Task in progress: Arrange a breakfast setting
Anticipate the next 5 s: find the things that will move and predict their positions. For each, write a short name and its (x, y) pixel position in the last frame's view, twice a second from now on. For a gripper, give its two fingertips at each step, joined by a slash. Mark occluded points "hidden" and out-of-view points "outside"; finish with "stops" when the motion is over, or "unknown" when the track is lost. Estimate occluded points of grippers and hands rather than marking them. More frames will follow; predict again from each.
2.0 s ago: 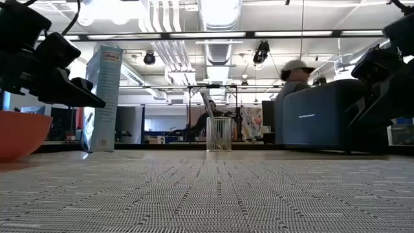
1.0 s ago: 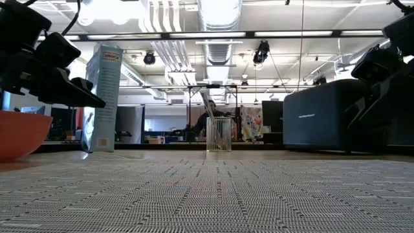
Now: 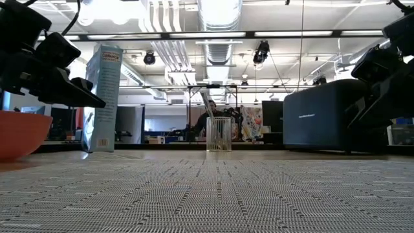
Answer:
robot's left gripper: (104, 106)/(97, 104) (104, 106)/(97, 104) (104, 106)/(97, 104) (104, 106)/(97, 104) (104, 106)/(97, 104) (104, 106)/(97, 104) (108, 95)/(102, 93) (117, 53)/(112, 45) (124, 23)/(119, 10) (160, 32)/(159, 20) (182, 52)/(184, 42)

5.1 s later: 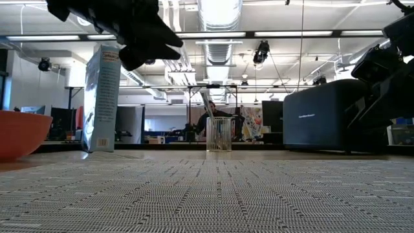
grey woven placemat: (207, 193) (207, 193) (207, 193) (207, 193) (207, 193) (209, 193) (213, 191) (216, 180) (215, 172) (211, 170) (208, 168)
robot's left gripper: (179, 57)/(181, 46) (115, 96)/(117, 90) (126, 98)/(126, 92) (154, 127)/(152, 123) (174, 154)/(171, 155) (179, 170)/(174, 174) (177, 175)/(174, 179) (172, 170)/(170, 173) (170, 168)/(169, 170) (161, 156)/(159, 158) (165, 154)/(161, 157)

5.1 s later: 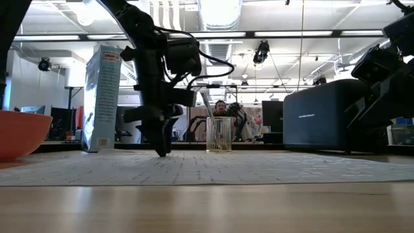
orange-red bowl: (4, 135) (4, 135) (4, 135) (4, 135) (4, 135) (4, 135) (7, 135) (30, 125) (122, 101) (153, 111) (160, 123)
robot's left gripper: (166, 154)/(162, 157) (176, 139)/(172, 142) (148, 118)/(146, 117) (68, 96)/(66, 96) (11, 96)/outside (4, 118)/outside (2, 137)/outside (27, 122)/(27, 122) (141, 78)/(141, 78) (153, 106)/(153, 106) (155, 114)/(155, 114)

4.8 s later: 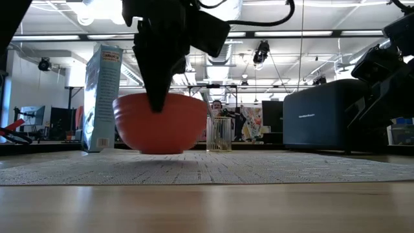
orange-red bowl: (160, 122) (159, 125) (159, 130) stops
pink plate: hidden hidden hidden hidden hidden hidden hidden hidden (3, 114) (36, 50) (142, 42)
robot's left gripper: (157, 113)/(157, 113) (152, 114)/(152, 114) (170, 76)/(170, 71) (54, 20)/(51, 3) outside outside outside outside outside outside (150, 17)/(150, 16)

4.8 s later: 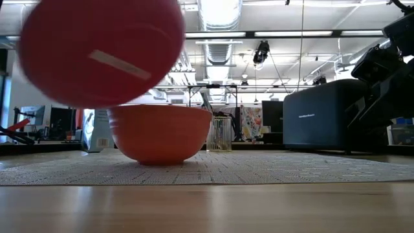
pink plate: (102, 43) (203, 41) (237, 65) (271, 90) (281, 99) (278, 121) (270, 129) (273, 150) stops
robot's left gripper: outside (190, 31)/(189, 31) (231, 54)/(230, 54) (236, 97)/(236, 97) (249, 101)/(248, 101) (249, 124)/(249, 124) (248, 131)/(248, 131) (249, 129)/(248, 132) (281, 60)/(289, 54) (248, 55)/(250, 52) (190, 48)/(190, 48)

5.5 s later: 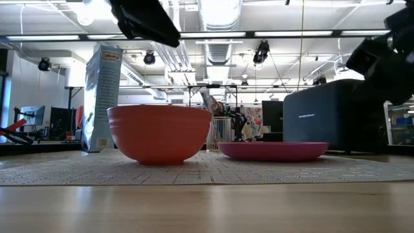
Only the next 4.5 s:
robot's left gripper: (179, 44)/(179, 38) (186, 9)/(186, 1) (185, 9)/(186, 0) (185, 14)/(186, 7) (181, 6)/(181, 4) (174, 14)/(174, 14) (173, 22)/(172, 23) stops
robot's right gripper: (344, 103)/(338, 112) (333, 97)/(331, 107) (324, 92)/(323, 102) (315, 68)/(314, 80) (320, 48)/(321, 55) (380, 53)/(390, 61) outside outside outside outside

